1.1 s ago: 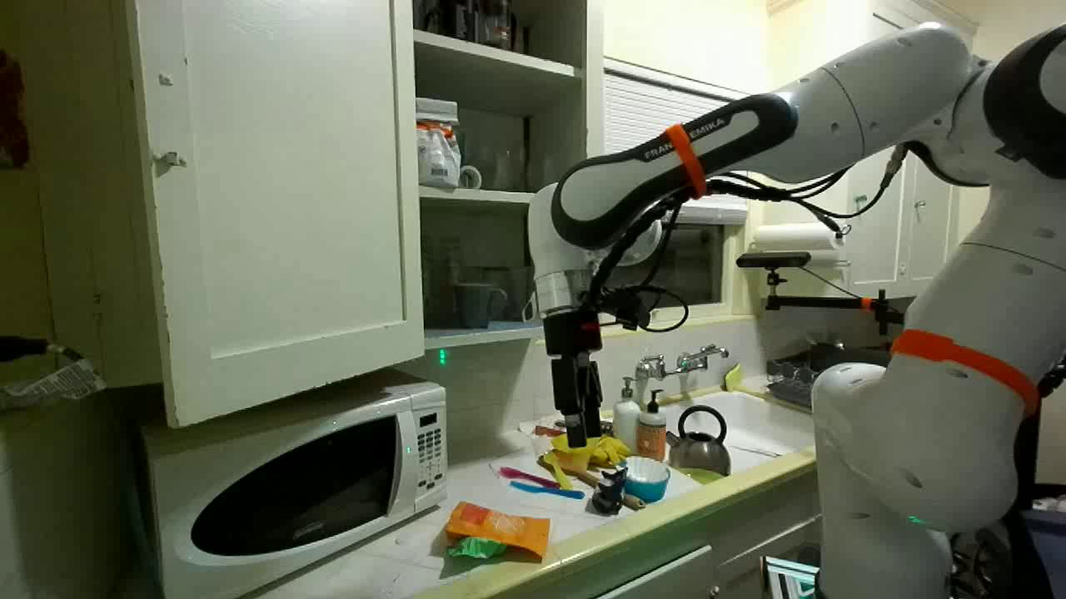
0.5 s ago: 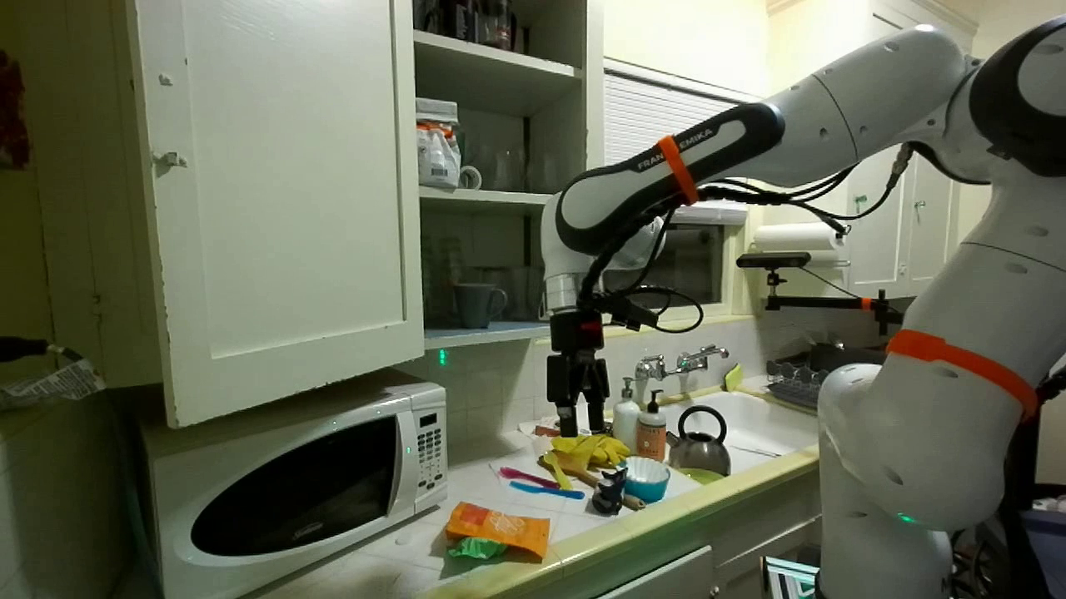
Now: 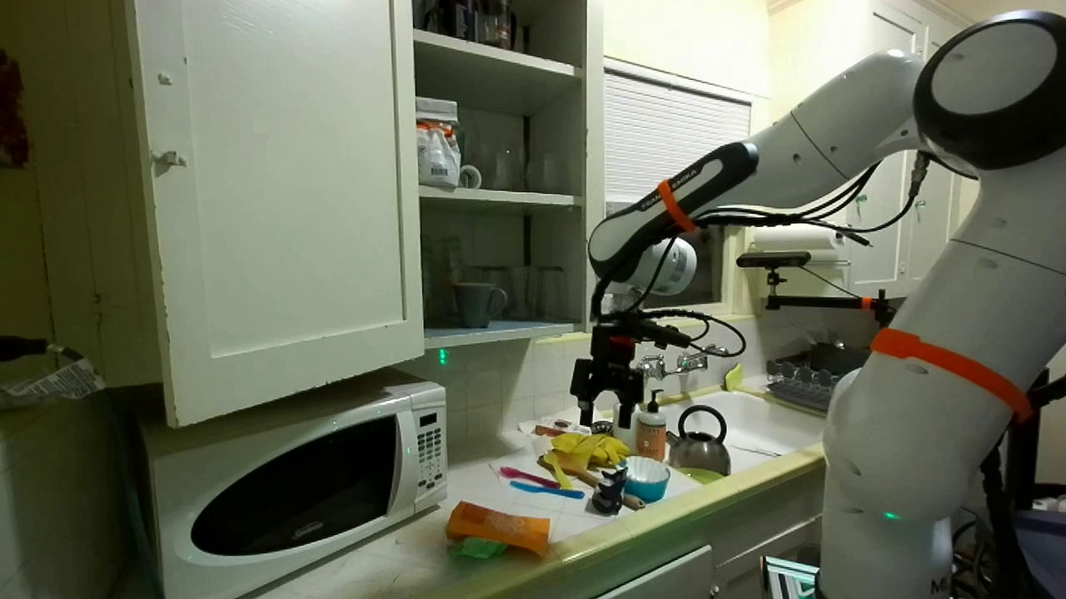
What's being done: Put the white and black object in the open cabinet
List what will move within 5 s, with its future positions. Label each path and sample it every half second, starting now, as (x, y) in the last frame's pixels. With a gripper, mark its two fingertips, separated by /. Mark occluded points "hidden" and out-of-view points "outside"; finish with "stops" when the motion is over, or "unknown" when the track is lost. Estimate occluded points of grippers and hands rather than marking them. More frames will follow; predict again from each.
white and black object: (608, 492) (608, 492) (608, 492) (608, 492) (608, 492) (607, 491) (603, 488) (596, 439) (589, 390) (585, 338) (578, 302)
gripper: (622, 429)/(588, 428) (644, 447)/(606, 444) (645, 439)/(606, 433) (664, 465)/(623, 457) (651, 479)/(610, 469) (636, 482)/(611, 475) (618, 474)/(611, 472) (604, 458)/(601, 457) (598, 389)/(596, 388) (593, 309)/(591, 309) (588, 302)/(586, 301)

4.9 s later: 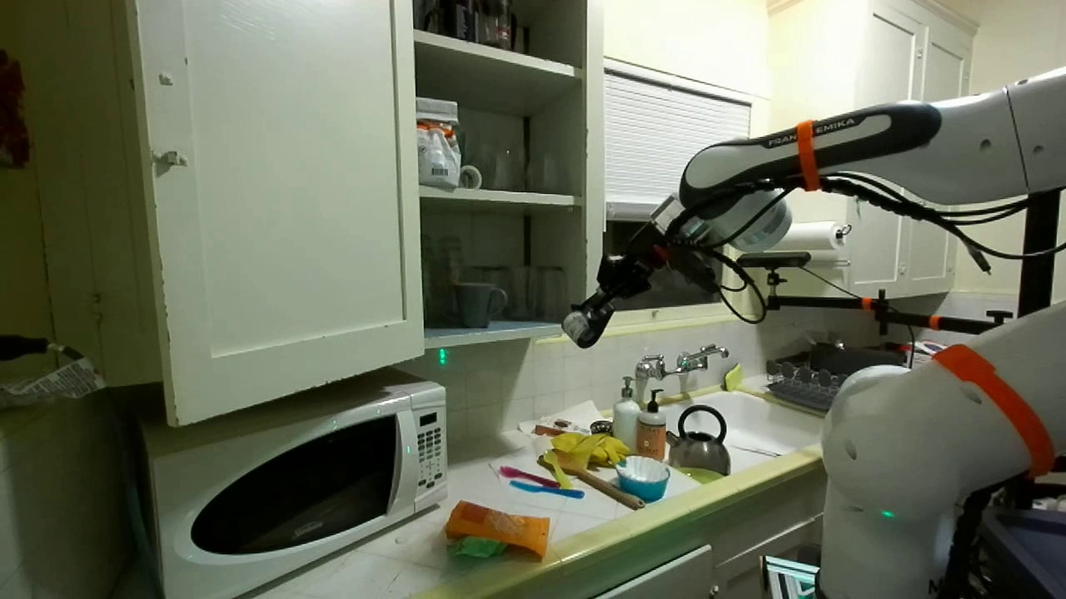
white and black object: (585, 324) (561, 240) (552, 172) (541, 143) (525, 148) (509, 154) (495, 170) stops
gripper: (594, 310)/(592, 309) (570, 230)/(569, 229) (563, 132)/(561, 131) (556, 119)/(554, 118) (539, 128)/(537, 127) (519, 145)/(517, 145) (508, 162)/(506, 161) (518, 168)/(502, 166) (528, 159)/(497, 153) (524, 160)/(506, 157) (529, 123)/(507, 118)

